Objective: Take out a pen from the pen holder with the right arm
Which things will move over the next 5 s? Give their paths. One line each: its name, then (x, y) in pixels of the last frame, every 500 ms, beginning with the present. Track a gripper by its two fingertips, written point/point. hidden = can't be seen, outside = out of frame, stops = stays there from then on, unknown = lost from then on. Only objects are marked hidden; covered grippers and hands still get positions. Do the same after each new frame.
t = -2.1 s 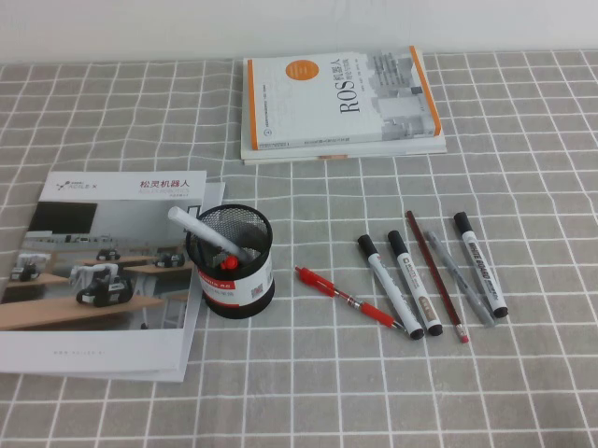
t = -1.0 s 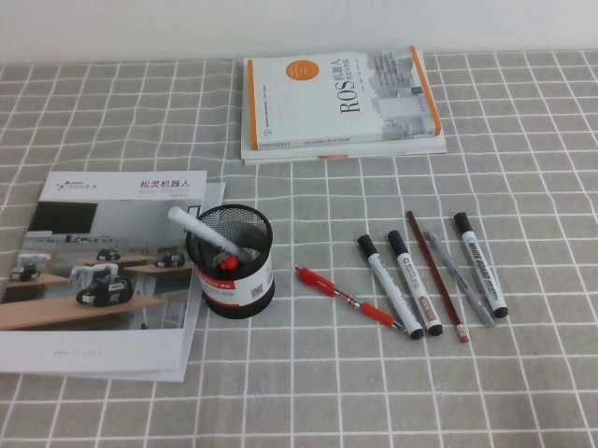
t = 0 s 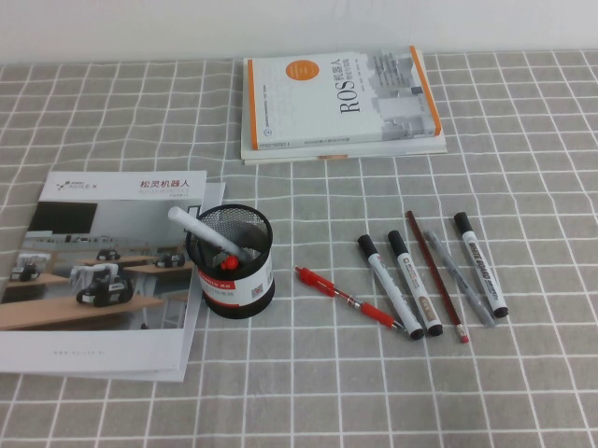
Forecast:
white paint marker: (215, 238) (215, 238) (215, 238) (215, 238) (215, 238) (215, 238) (215, 238) (215, 238) (214, 235) (211, 222) (208, 208)
black robot gripper: outside outside outside (211, 265)/(236, 295) (194, 250)/(219, 287) (180, 239)/(206, 280) (182, 239)/(206, 282) (184, 239)/(206, 282) (185, 238)/(205, 278) (182, 233)/(203, 260) (180, 229)/(201, 243)

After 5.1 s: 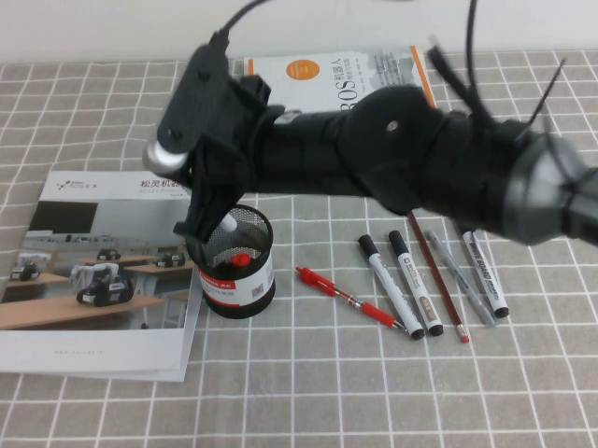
white paint marker: (207, 205) (295, 197) (439, 242) (477, 265) (494, 270) (405, 283) (452, 281) (499, 279) (516, 274) (513, 268) (509, 271)
black robot gripper: (179, 228)/(201, 240) (257, 180)/(291, 191) (384, 182)/(429, 182) (443, 208)/(470, 203) (466, 216)/(492, 212) (374, 229)/(400, 223) (424, 231)/(449, 226) (474, 233)/(497, 229) (493, 229)/(515, 226) (490, 221)/(513, 219) (484, 232)/(505, 230)

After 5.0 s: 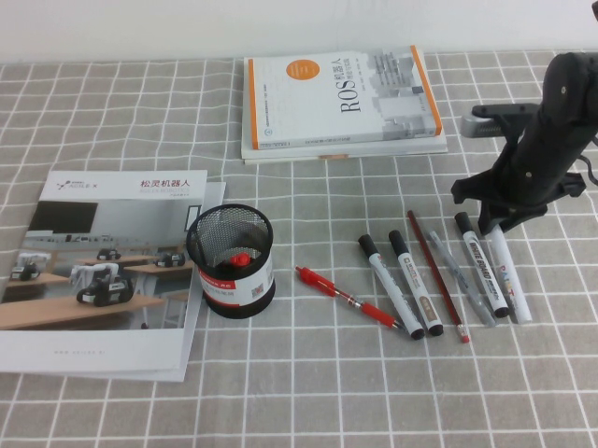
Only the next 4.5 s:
white paint marker: (509, 271) (498, 271) stops
black robot gripper: (484, 232)/(505, 230) (473, 234)/(495, 231) (471, 235)/(494, 233) (475, 213)/(497, 212) (493, 162)/(510, 158) outside outside outside outside outside

